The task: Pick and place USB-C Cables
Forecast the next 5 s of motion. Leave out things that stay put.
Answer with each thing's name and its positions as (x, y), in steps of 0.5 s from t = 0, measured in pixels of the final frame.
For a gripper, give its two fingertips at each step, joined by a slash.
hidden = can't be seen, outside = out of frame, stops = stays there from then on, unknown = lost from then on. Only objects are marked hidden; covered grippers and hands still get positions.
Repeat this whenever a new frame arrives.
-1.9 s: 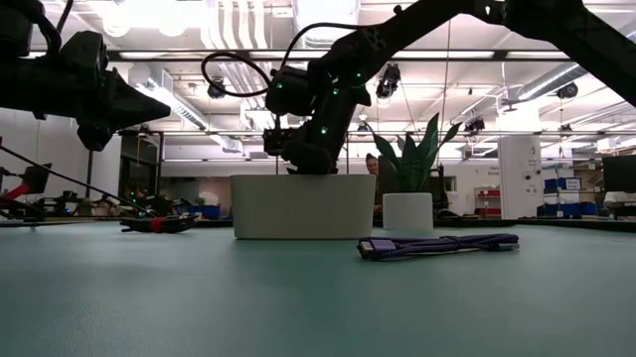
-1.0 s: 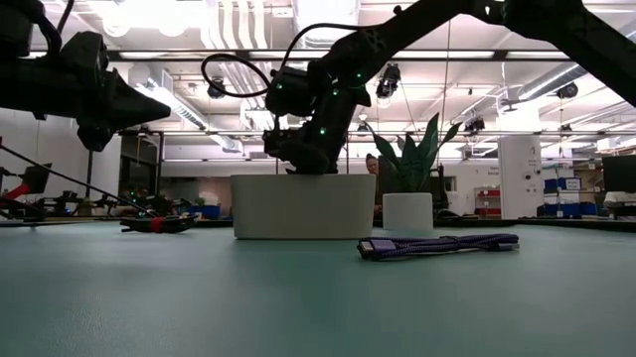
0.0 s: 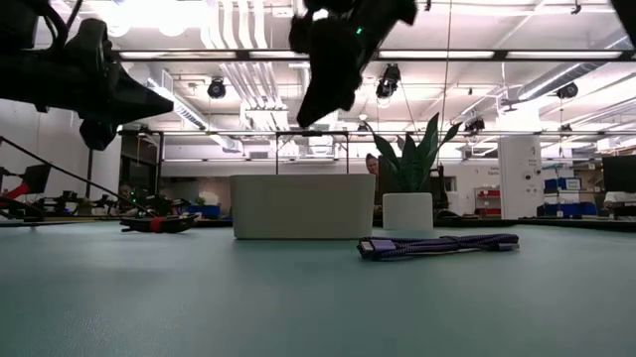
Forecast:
robot's left gripper: (172, 111)/(172, 111) (190, 86)/(190, 86) (214, 56)/(214, 56) (214, 89)/(214, 89) (191, 159)/(191, 159) (153, 200)/(153, 200) (163, 199)/(158, 202) (167, 201)/(163, 206) (162, 212)/(157, 217) (163, 213)/(154, 219) (159, 219)/(150, 227)
robot's right gripper: (298, 121)/(300, 126) (308, 34)/(306, 40) (353, 18)/(352, 20) (364, 11)/(363, 12) (377, 10)/(377, 11) (390, 30)/(390, 31) (392, 35)/(391, 36) (392, 38)/(391, 38) stops

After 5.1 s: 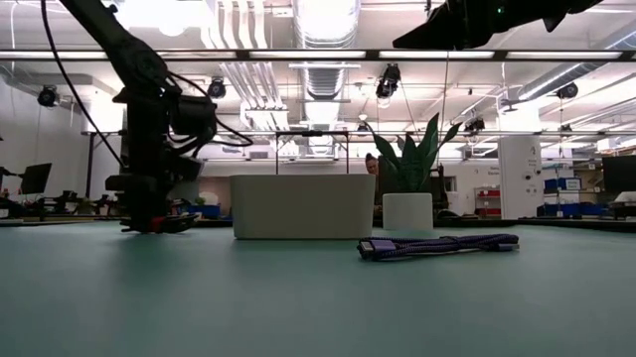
black cable with red strap: (159, 224) (157, 223) (162, 212) (195, 146) (225, 113) (254, 102) (283, 91) (296, 109) (289, 128) (289, 136) (294, 145)
robot's left gripper: (157, 220)/(148, 229) (153, 221)/(149, 225) (159, 211)/(159, 212) (201, 141)/(201, 142) (236, 73)/(236, 73) (260, 79)/(261, 79) (281, 94)/(282, 94) (294, 109)/(295, 109) (284, 132)/(284, 132) (284, 137)/(285, 137) (288, 147)/(288, 147)
robot's right gripper: (393, 41)/(392, 41) (393, 41)/(392, 41) (393, 41)/(392, 42) (393, 40)/(392, 40) (393, 40)/(392, 40) (393, 40)/(392, 40) (393, 40)/(392, 40) (393, 45)/(392, 45) (401, 48)/(400, 47) (411, 51)/(409, 51) (412, 54)/(411, 54)

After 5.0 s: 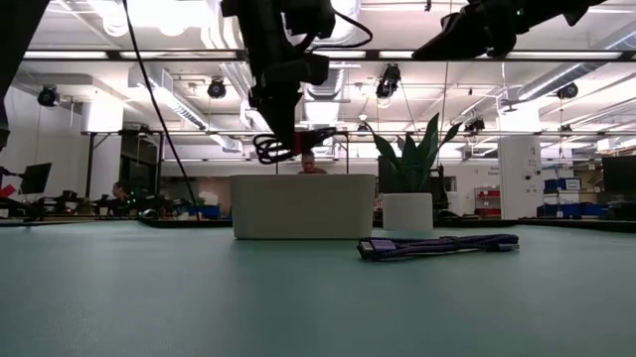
black cable with red strap: (294, 145) (304, 160) (305, 165) (307, 165) (306, 169) (304, 175) (303, 178) (304, 178) (305, 178) (312, 174) (312, 174)
robot's left gripper: (288, 147)/(288, 147) (297, 164)/(298, 165) (297, 171)/(297, 171) (299, 170)/(299, 170) (298, 171)/(298, 171) (300, 173)/(300, 173) (297, 182)/(297, 183) (297, 182)/(297, 183) (298, 182)/(298, 183) (305, 180)/(305, 180) (300, 185)/(300, 186)

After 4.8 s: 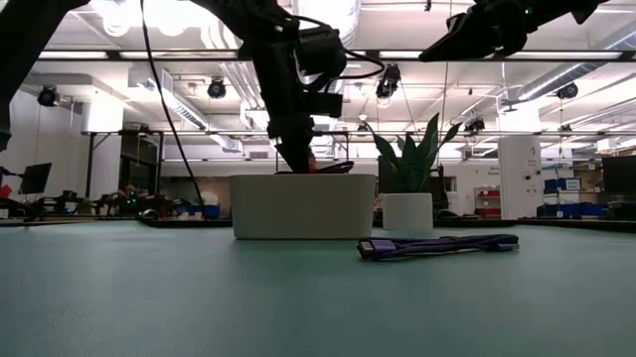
robot's left gripper: (305, 180)/(305, 180) (291, 195)/(291, 195) (297, 194)/(297, 194) (293, 202)/(294, 202) (297, 205)/(297, 206) (295, 211)/(295, 212) (294, 213)/(295, 213) (294, 213)/(295, 214) (298, 211)/(299, 213) (303, 169)/(304, 171) (303, 104)/(305, 104)

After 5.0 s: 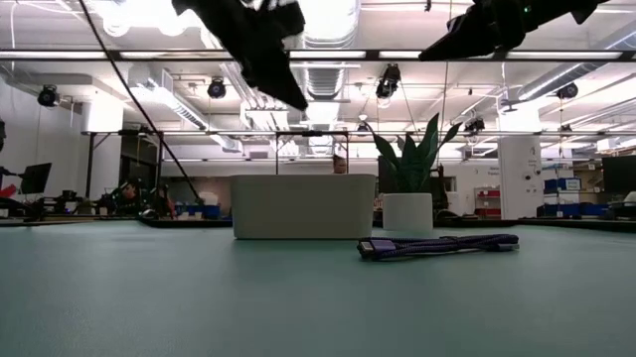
purple braided cable: (438, 246) (438, 246) (438, 246) (438, 246) (438, 246) (438, 246) (440, 246) (435, 247) (436, 237) (439, 226) (433, 210)
robot's left gripper: (303, 104)/(305, 104) (291, 69)/(292, 67) (283, 72)/(284, 69) (283, 72)/(283, 69) (282, 74)/(282, 71) (281, 75)/(281, 73) (279, 79)/(279, 77) (279, 79)/(279, 77) (279, 80)/(279, 77) (279, 81)/(279, 78) (277, 70)/(277, 67)
robot's right gripper: (419, 54)/(418, 55) (412, 54)/(411, 57) (422, 60)/(419, 65) (440, 90)/(436, 96) (439, 155)/(434, 157) (440, 203)/(430, 204) (479, 237)/(449, 239) (464, 258)/(444, 258) (455, 259)/(451, 259) (455, 256)/(452, 256) (446, 205)/(444, 206)

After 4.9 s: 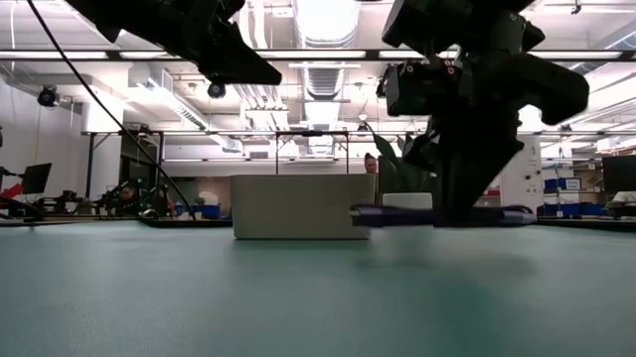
purple braided cable: (442, 216) (394, 187) (345, 157) (315, 146) (311, 161) (308, 176) (308, 176) (310, 178) (311, 179) hidden hidden
robot's left gripper: (279, 76)/(279, 74) (254, 34)/(254, 31) (216, 21)/(215, 16) (216, 22)/(215, 17) (226, 32)/(225, 27) (228, 34)/(227, 29) stops
robot's right gripper: (455, 220)/(452, 221) (401, 143)/(401, 144) (330, 126)/(330, 127) (315, 166)/(315, 166) (314, 179)/(315, 179) (310, 180)/(310, 180) (311, 181)/(311, 180) stops

